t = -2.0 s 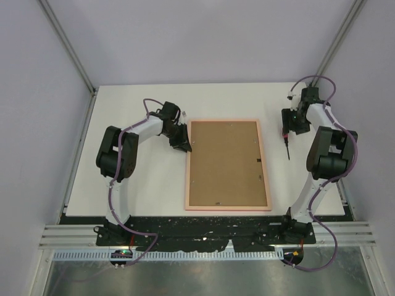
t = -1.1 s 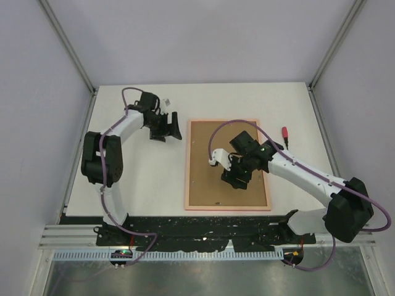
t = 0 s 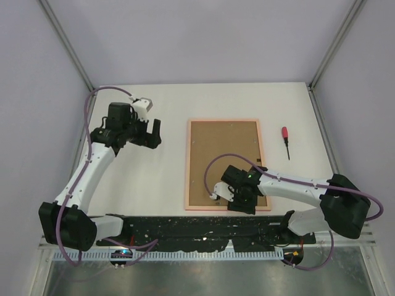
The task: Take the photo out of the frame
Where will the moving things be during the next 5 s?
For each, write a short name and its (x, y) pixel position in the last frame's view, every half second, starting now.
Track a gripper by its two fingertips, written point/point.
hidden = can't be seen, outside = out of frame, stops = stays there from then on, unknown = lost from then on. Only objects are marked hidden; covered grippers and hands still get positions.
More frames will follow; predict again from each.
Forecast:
pink picture frame: (226, 164) (226, 164) (216, 157) (205, 150) (197, 144) (197, 144) (197, 144) (197, 144) (196, 143) (194, 141) (189, 140)
brown backing board: (226, 163) (226, 163) (216, 157) (205, 149) (197, 144) (197, 143) (197, 143) (197, 143) (196, 142) (194, 140) (189, 139)
robot's left gripper: (141, 134)/(160, 140) (140, 134)/(160, 141) (142, 134)/(161, 142) (138, 139)/(156, 154) (149, 156)/(159, 179) (157, 168)/(162, 190) (163, 166)/(165, 186) (163, 163)/(165, 177) (163, 167)/(164, 175) (163, 165)/(164, 170) (160, 166)/(161, 171)
robot's right gripper: (248, 213)/(249, 201) (248, 211)/(248, 203) (225, 201)/(226, 198) (203, 189)/(203, 186) (202, 186)/(203, 183) (202, 186)/(203, 183) (202, 186)/(202, 183) (201, 186)/(202, 183) (201, 184)/(202, 181) (201, 179)/(202, 176) (202, 167)/(203, 156)

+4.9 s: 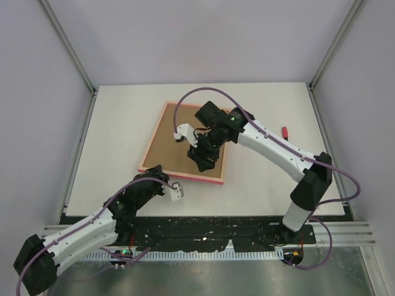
pink picture frame: (189, 141) (188, 136) (190, 136) (187, 134) (181, 131) (181, 134) (181, 137) (181, 137) (180, 136) (181, 132) (186, 130)
brown backing board: (189, 140) (188, 135) (190, 135) (187, 133) (181, 130) (181, 133) (181, 136) (181, 136) (180, 134) (181, 131) (186, 129)
robot's left gripper: (160, 166)/(161, 171) (161, 158)/(163, 164) (163, 157)/(165, 164) (158, 157)/(160, 163) (157, 153)/(159, 159) (157, 157)/(158, 163) (157, 162)/(158, 168) (157, 162)/(158, 168) (156, 160)/(158, 167) (155, 156)/(157, 162) (156, 153)/(158, 159)
robot's right gripper: (201, 170)/(202, 159) (219, 153)/(223, 134) (245, 133)/(259, 107) (261, 137)/(273, 116) (245, 151)/(252, 130) (228, 152)/(231, 132) (217, 150)/(220, 130) (212, 150)/(214, 135) (212, 146)/(214, 133) (212, 132)/(213, 120) (217, 135)/(217, 122)

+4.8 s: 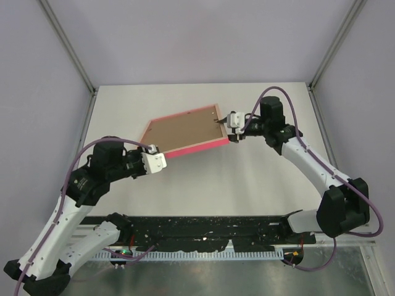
pink picture frame: (184, 131) (189, 128) (194, 128) (196, 126) (197, 117) (202, 114) (210, 114) (216, 115) (218, 122) (219, 130) (223, 135)
beach photo: hidden hidden hidden hidden (198, 116) (202, 115) (210, 114) (216, 115) (218, 122) (219, 130) (223, 135)
brown backing board: (184, 130) (189, 127) (194, 126) (195, 125) (197, 117) (202, 114) (210, 114) (216, 115) (218, 122) (219, 130) (223, 135)
robot's left gripper: (156, 154)/(158, 161) (158, 152)/(160, 159) (160, 154)/(162, 160) (162, 148)/(164, 154) (161, 133)/(165, 139) (171, 136)/(174, 141) (178, 140)/(181, 144) (181, 143)/(184, 147) (182, 144)/(185, 148) (191, 128)/(196, 136) (193, 130)/(196, 134)
robot's right gripper: (216, 136)/(216, 123) (219, 129)/(220, 115) (222, 130)/(224, 116) (222, 118)/(225, 104) (219, 101)/(224, 88) (215, 87)/(221, 73) (215, 86)/(221, 71) (214, 86)/(221, 71) (215, 87)/(222, 72) (208, 103)/(212, 88) (209, 109)/(212, 99)

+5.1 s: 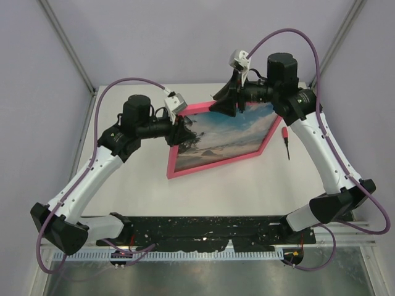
pink picture frame: (225, 136) (228, 143) (220, 142) (216, 140) (214, 140) (214, 142) (211, 141) (209, 141) (208, 142) (206, 143) (205, 144)
beach photo: (225, 136) (227, 144) (219, 142) (215, 141) (214, 141) (214, 143) (210, 142) (208, 142) (207, 143) (205, 144) (203, 146)
brown backing board: (225, 136) (227, 144) (219, 142) (215, 141) (214, 141) (214, 142) (210, 141) (208, 142) (207, 143) (205, 143) (203, 145)
robot's left gripper: (193, 130)/(195, 134) (191, 129)/(194, 133) (181, 129)/(184, 130) (176, 128)/(179, 128) (175, 128)/(179, 126) (174, 132)/(178, 130) (170, 130)/(175, 128) (167, 132)/(171, 130) (166, 132)/(171, 130) (163, 135)/(169, 133) (159, 137)/(167, 135)
robot's right gripper: (210, 109)/(212, 100) (219, 119)/(228, 101) (249, 112)/(264, 99) (260, 119)/(274, 115) (259, 125)/(271, 126) (258, 128)/(270, 130) (256, 131)/(268, 133) (248, 137)/(261, 139) (246, 143)/(258, 144) (246, 143)/(251, 143) (245, 143)/(250, 143)

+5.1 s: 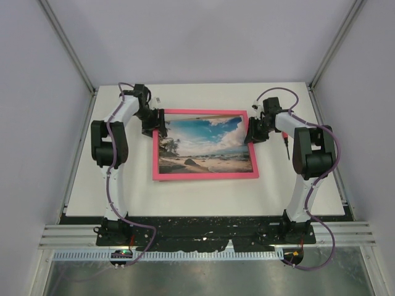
pink picture frame: (205, 144) (196, 144) (187, 144) (194, 143) (226, 140) (255, 137) (267, 137) (276, 137) (279, 136) (281, 140) (281, 141)
beach photo: (203, 147) (196, 148) (189, 150) (185, 150) (185, 150) (185, 150) (185, 150) (184, 150) (184, 150) (181, 151) (178, 151)
brown backing board: (203, 146) (196, 147) (189, 148) (185, 149) (185, 149) (185, 149) (185, 149) (184, 149) (184, 149) (181, 150) (178, 150)
robot's left gripper: (156, 138)/(167, 135) (154, 140)/(166, 138) (145, 135)/(156, 133) (139, 132)/(149, 130) (170, 127)/(179, 125) (212, 130)/(222, 128) (229, 139)/(240, 137) (232, 145)/(245, 143) (233, 146)/(248, 144) (229, 149)/(244, 147) (226, 149)/(242, 148)
robot's right gripper: (245, 143)/(250, 143) (244, 143)/(249, 144) (231, 143)/(236, 144) (226, 146)/(231, 147) (258, 137)/(263, 138) (301, 138)/(306, 138) (313, 145)/(318, 146) (317, 138)/(322, 139) (322, 133)/(327, 133) (324, 135)/(329, 135) (323, 137)/(328, 136)

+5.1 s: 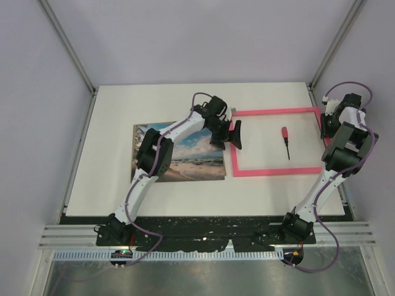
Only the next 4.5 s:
robot's left gripper: (225, 148)/(241, 147) (222, 147)/(238, 146) (222, 146)/(238, 145) (209, 119)/(224, 122) (138, 136)/(157, 140) (119, 147)/(139, 152) (122, 153)/(141, 154) (126, 155)/(145, 156) (128, 158)/(146, 157) (125, 160)/(144, 159)
robot's right gripper: (322, 138)/(327, 137) (319, 138)/(326, 137) (318, 138)/(332, 136) (303, 112)/(321, 107) (222, 116)/(236, 107) (201, 132)/(213, 128) (202, 132)/(215, 130) (204, 133)/(218, 132) (204, 136)/(218, 136) (203, 136)/(217, 137)

